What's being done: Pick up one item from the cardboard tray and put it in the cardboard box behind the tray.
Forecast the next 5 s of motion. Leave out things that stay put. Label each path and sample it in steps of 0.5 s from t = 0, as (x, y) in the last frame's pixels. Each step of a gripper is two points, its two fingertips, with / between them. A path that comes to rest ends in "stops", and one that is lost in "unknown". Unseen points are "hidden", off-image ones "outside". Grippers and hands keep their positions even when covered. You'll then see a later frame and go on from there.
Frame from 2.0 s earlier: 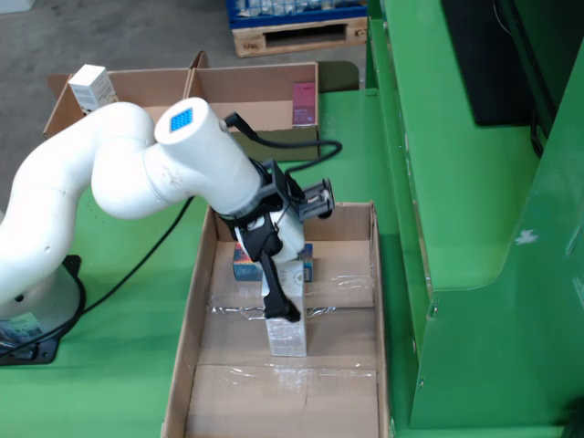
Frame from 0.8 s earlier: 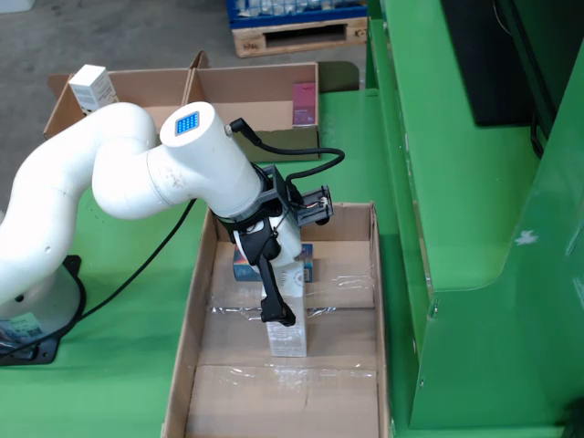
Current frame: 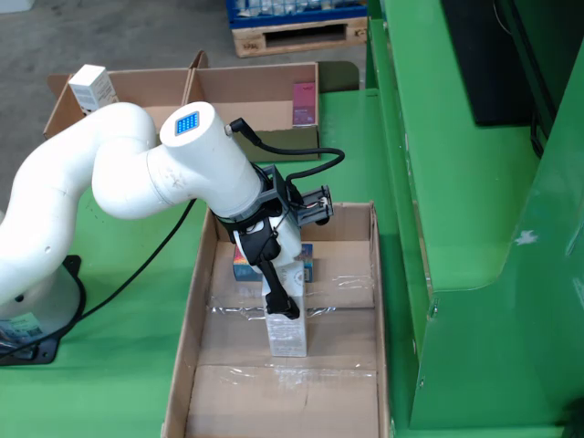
tall white carton: (286, 300) (287, 300) (288, 297) (289, 279) (290, 261) (290, 244) (266, 224) (261, 186) (241, 166) (216, 151) (192, 139)
robot's right gripper: (291, 260)/(295, 305) (293, 270)/(295, 301) (293, 271)/(295, 301) (292, 269)/(295, 300) (291, 241)/(294, 272) (288, 208)/(293, 238) (259, 184)/(264, 214) (251, 157)/(259, 182) (232, 97)/(246, 115) (204, 89)/(219, 104) (170, 114)/(185, 129)

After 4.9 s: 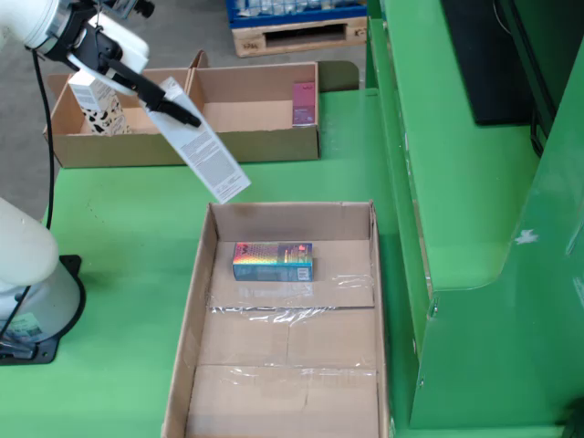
tall white carton: (195, 140) (178, 138) (161, 140) (144, 155) (134, 148) (134, 148) (134, 148) (136, 142) (135, 123) (130, 100) (126, 76)
robot's right gripper: (178, 110)/(192, 125) (150, 97)/(171, 106) (134, 120)/(157, 121) (116, 137)/(140, 131) (107, 132)/(131, 125) (107, 132)/(131, 125) (107, 132)/(131, 125) (109, 132)/(132, 123) (114, 128)/(133, 110) (119, 123)/(133, 99) (100, 87)/(114, 63)

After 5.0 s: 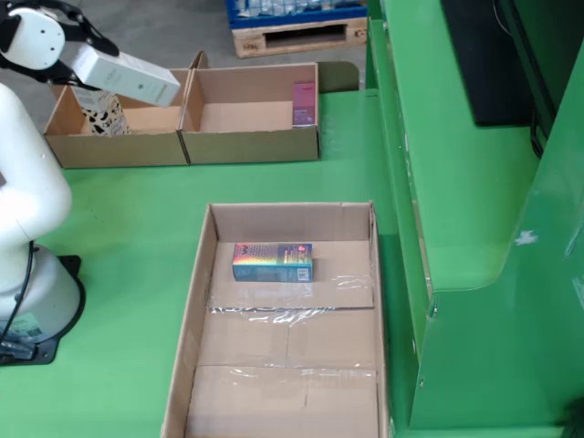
tall white carton: (126, 76) (111, 42) (99, 14) (96, 8) (96, 7) (108, 35) (125, 64) (158, 76) (185, 75) (186, 48) (185, 30)
robot's right gripper: (100, 87)/(114, 63) (82, 52)/(98, 30) (67, 22)/(86, 3) (61, 9)/outside (61, 9)/outside (75, 35)/(96, 18) (94, 64)/(117, 49) (129, 68)/(152, 54) (160, 75)/(181, 59) (159, 44)/(178, 25) (156, 20)/(175, 1)

